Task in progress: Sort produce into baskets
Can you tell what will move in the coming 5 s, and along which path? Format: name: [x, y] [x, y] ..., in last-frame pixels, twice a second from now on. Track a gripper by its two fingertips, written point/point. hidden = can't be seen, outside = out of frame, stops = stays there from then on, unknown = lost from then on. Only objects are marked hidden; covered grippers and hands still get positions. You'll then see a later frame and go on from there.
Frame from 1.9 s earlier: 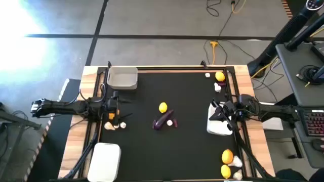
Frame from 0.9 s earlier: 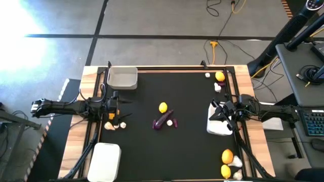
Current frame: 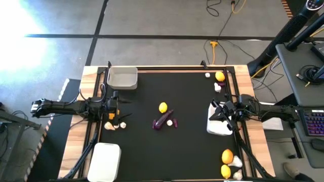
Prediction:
left gripper: [132, 102]/[132, 114] [132, 102]/[132, 114] [132, 102]/[132, 114] [132, 102]/[132, 114] [132, 102]/[132, 114] [132, 102]/[132, 114] [131, 97]/[132, 108] [126, 98]/[127, 109] [121, 101]/[121, 113] [116, 106]/[118, 117] [113, 109]/[120, 121]

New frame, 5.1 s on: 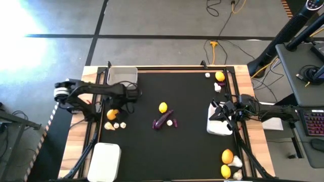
orange-yellow lemon: [113, 114] [112, 115] [112, 116] [112, 116] [112, 113] [113, 97] [114, 80] [113, 77] [116, 80] [118, 81] [120, 80]
left gripper: [112, 109]/[120, 121] [108, 111]/[119, 122] [107, 113]/[118, 120] [107, 114]/[117, 120] [107, 111]/[117, 116] [109, 95]/[118, 99] [111, 79]/[119, 82] [110, 76]/[118, 79] [112, 73]/[124, 78] [142, 91]/[147, 99] [160, 104]/[160, 114]

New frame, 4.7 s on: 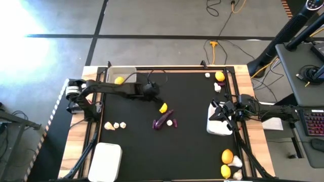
yellow lemon: [163, 107] [162, 114] [164, 115] [164, 114] [164, 110] [164, 104] [164, 101] hidden hidden hidden [116, 76]
left gripper: [157, 100]/[158, 109] [162, 106]/[161, 117] [164, 108]/[162, 121] [164, 109]/[163, 120] [165, 106]/[163, 115] [165, 100]/[163, 109] [148, 88]/[149, 95] [119, 74]/[124, 79] [112, 73]/[118, 77] [111, 72]/[119, 76] [114, 73]/[123, 79]

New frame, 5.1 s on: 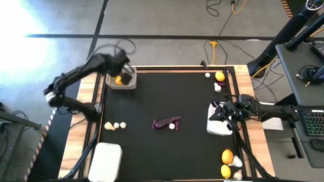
left gripper: [116, 74]/[125, 82] [133, 97]/[136, 107] [148, 116]/[147, 129] [159, 123]/[158, 138] [166, 123]/[165, 138] [167, 120]/[168, 133] [168, 121]/[168, 134] stops
right gripper: [209, 119]/[211, 105] [209, 119]/[211, 105] [209, 118]/[212, 104] [213, 109]/[215, 98] [211, 114]/[213, 103] [206, 138]/[202, 126] [216, 154]/[208, 143] [230, 162]/[220, 153] [231, 161]/[220, 151] [227, 159]/[218, 151] [221, 156]/[213, 149]

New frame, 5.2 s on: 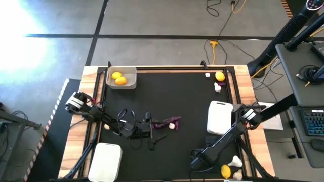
left gripper: [168, 122]/[168, 135] [166, 124]/[165, 137] [164, 126]/[162, 139] [159, 128]/[157, 142] stops
right gripper: [219, 155]/[211, 149] [206, 152]/[199, 145] [193, 150]/[188, 142] [175, 122]/[173, 113] [170, 112]/[169, 103] [170, 113]/[169, 104] [174, 114]/[171, 102] [213, 168]/[204, 158] [221, 171]/[210, 162] [229, 174]/[217, 166] [233, 176]/[222, 169]

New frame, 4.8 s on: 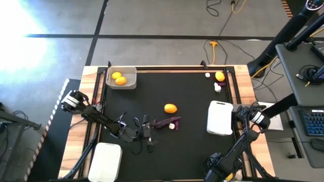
yellow lemon: [228, 174] [228, 174] hidden hidden hidden [185, 105] stops
orange-yellow lemon: [220, 76] [220, 76] [220, 76] [220, 76] [220, 76] [220, 76] [220, 76] [219, 77] [216, 76] [214, 75] [212, 75]
left gripper: [158, 126]/[158, 141] [158, 126]/[158, 141] [158, 126]/[159, 140] [155, 125]/[158, 139] [152, 123]/[156, 137] stops
right gripper: [233, 176]/[221, 168] [233, 176]/[223, 170] [215, 159]/[208, 153] [192, 125]/[188, 118] [186, 110]/[184, 101] [190, 102]/[190, 91] [206, 86]/[211, 76] [215, 81]/[223, 73] [213, 80]/[220, 73] [211, 79]/[218, 72] [209, 78]/[216, 72]

